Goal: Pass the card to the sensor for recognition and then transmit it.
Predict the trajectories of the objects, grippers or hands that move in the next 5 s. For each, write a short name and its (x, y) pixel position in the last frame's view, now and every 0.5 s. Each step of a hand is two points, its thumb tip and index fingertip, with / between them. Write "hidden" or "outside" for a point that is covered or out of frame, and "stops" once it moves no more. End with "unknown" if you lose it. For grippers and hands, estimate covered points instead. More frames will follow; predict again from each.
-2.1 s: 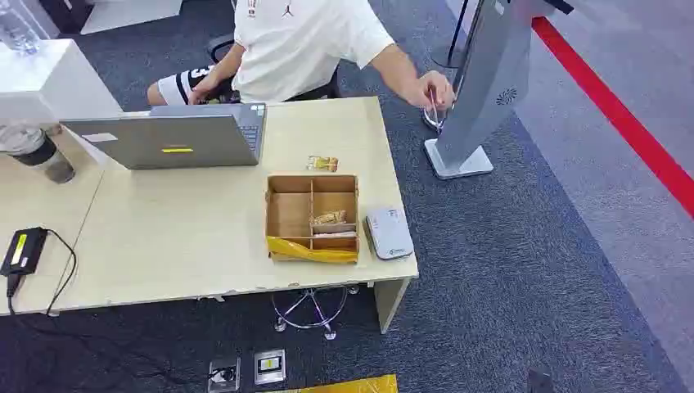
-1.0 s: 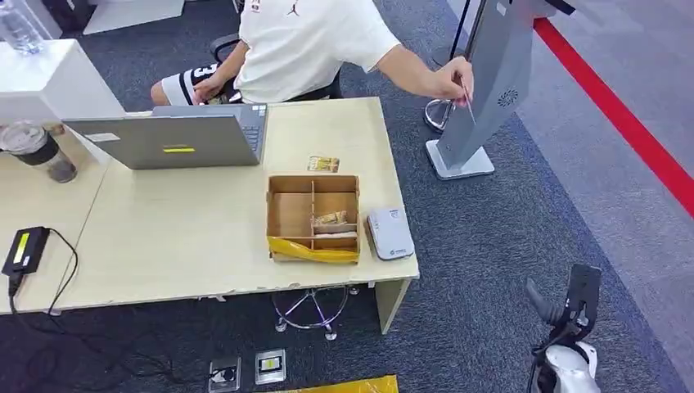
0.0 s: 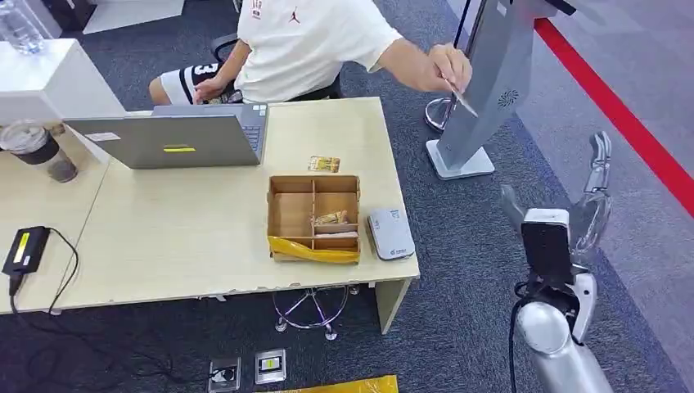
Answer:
yellow printed card: (461, 99) (424, 113) (374, 132) (286, 157) (284, 176) (283, 174) (280, 165) hidden hidden hidden hidden
yellow printed card: (323, 164) (323, 164) (323, 164) hidden hidden hidden hidden hidden hidden (338, 142) hidden
robot hand: (506, 187)/(595, 135) (446, 163)/(519, 87) (354, 154)/(387, 74) (288, 181)/(285, 100) (283, 189)/(274, 107) (280, 184)/(271, 119) (285, 174)/(278, 144) (311, 174)/(308, 160) (349, 181)/(349, 168) (387, 188)/(391, 176) (404, 199)/(409, 189)
human hand on the right: (447, 86)/(455, 85) (406, 99)/(418, 98) (362, 115)/(374, 120) (281, 144)/(291, 147) (274, 167)/(284, 166) (273, 167)/(284, 165) (273, 159)/(283, 158) (284, 151)/(293, 154) (305, 144)/(312, 152) (326, 137)/(331, 150) (329, 160)/(332, 179)

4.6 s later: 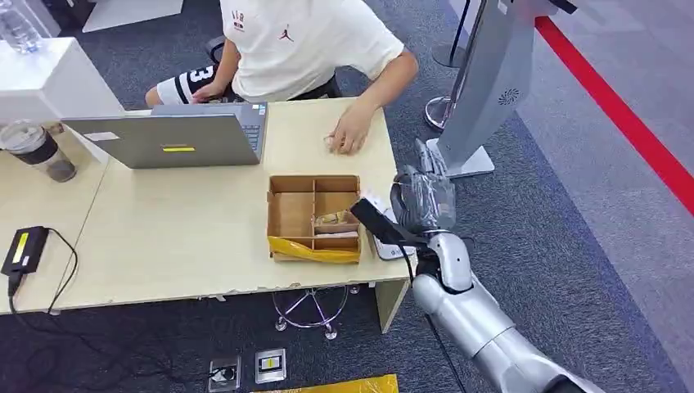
yellow printed card: hidden hidden hidden (424, 219) (421, 213) (401, 232) (393, 243) (393, 241) hidden (396, 135) (335, 125)
robot hand: (395, 189)/(399, 178) (407, 202)/(411, 192) (419, 215)/(423, 206) (428, 224)/(432, 215) (424, 218)/(425, 210) (403, 234)/(401, 227) (394, 246)/(396, 237) (395, 244)/(397, 234) (412, 204)/(414, 193) (399, 145)/(400, 133) (337, 133)/(334, 120)
human hand on the right: (330, 136)/(335, 150) (328, 166)/(331, 186) (327, 196)/(327, 222) (322, 212)/(322, 237) (322, 170)/(332, 173) (380, 139)/(390, 143) (376, 168)/(390, 176) (375, 207)/(404, 217) (381, 189)/(393, 198) (376, 128)/(368, 147) (342, 101)/(338, 122)

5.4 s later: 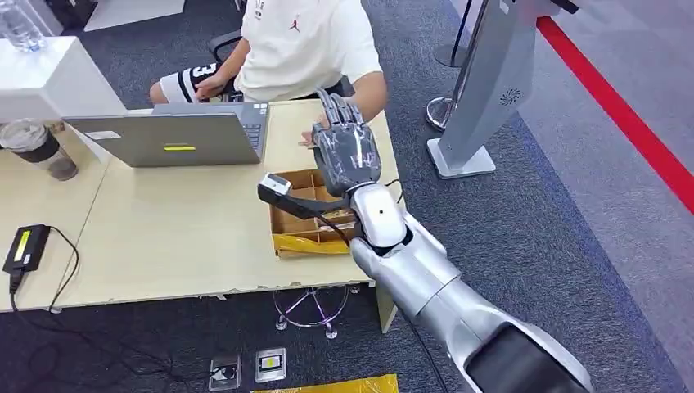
yellow printed card: (319, 141) (275, 77) hidden hidden hidden hidden hidden hidden hidden hidden hidden
robot hand: (318, 149)/(316, 132) (317, 164)/(319, 101) (306, 206)/(313, 131) (305, 226)/(306, 156) (305, 246)/(298, 181) (305, 266)/(291, 205) (321, 254)/(311, 195) (329, 248)/(321, 192) (329, 246)/(318, 194) (331, 241)/(322, 199) (334, 231)/(330, 208)
human hand on the right: (305, 134)/(301, 143) (279, 81)/(281, 89) (253, 74)/(259, 87) (254, 75)/(260, 88) (256, 76)/(261, 89) (258, 77)/(261, 90) (256, 78)/(260, 89) (255, 77)/(260, 88) (255, 76)/(259, 86) (258, 63)/(247, 75) (258, 63)/(246, 74)

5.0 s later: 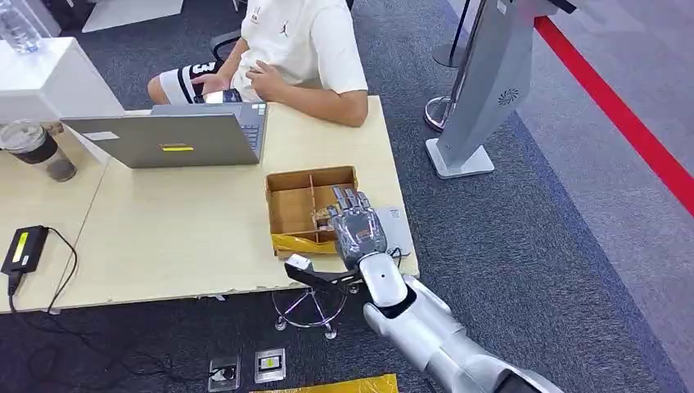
yellow printed card: hidden hidden hidden hidden (283, 90) (319, 102) (318, 114) (319, 135) (305, 131) (278, 129) (280, 136)
yellow printed card: (331, 212) (331, 212) (330, 213) (331, 203) (343, 157) (342, 122) (333, 124) (329, 131) (307, 131) (278, 129) (280, 136)
robot hand: (334, 231)/(330, 208) (336, 226)/(334, 214) (334, 223)/(332, 213) (333, 210)/(332, 199) (346, 166)/(346, 152) (350, 136)/(347, 119) (339, 136)/(335, 117) (330, 139)/(325, 123) (368, 151)/(369, 115) (426, 168)/(434, 109) (518, 206)/(536, 187)
human hand on the right: (258, 63)/(246, 74) (257, 63)/(246, 74) (255, 63)/(245, 74) (252, 68)/(241, 75) (288, 84)/(269, 86) (324, 94)/(300, 94) (324, 103)/(301, 107) (323, 122)/(305, 131) (307, 126)/(294, 134) (281, 122)/(270, 138) (282, 129)/(272, 145)
human hand on the left: (192, 81)/(201, 98) (192, 81)/(201, 98) (190, 82)/(198, 98) (187, 84)/(194, 97) (189, 84)/(193, 96) (189, 84)/(194, 96) (191, 85)/(195, 96) (193, 85)/(196, 97) (172, 80)/(164, 94) (132, 75)/(113, 92) (139, 68)/(125, 96)

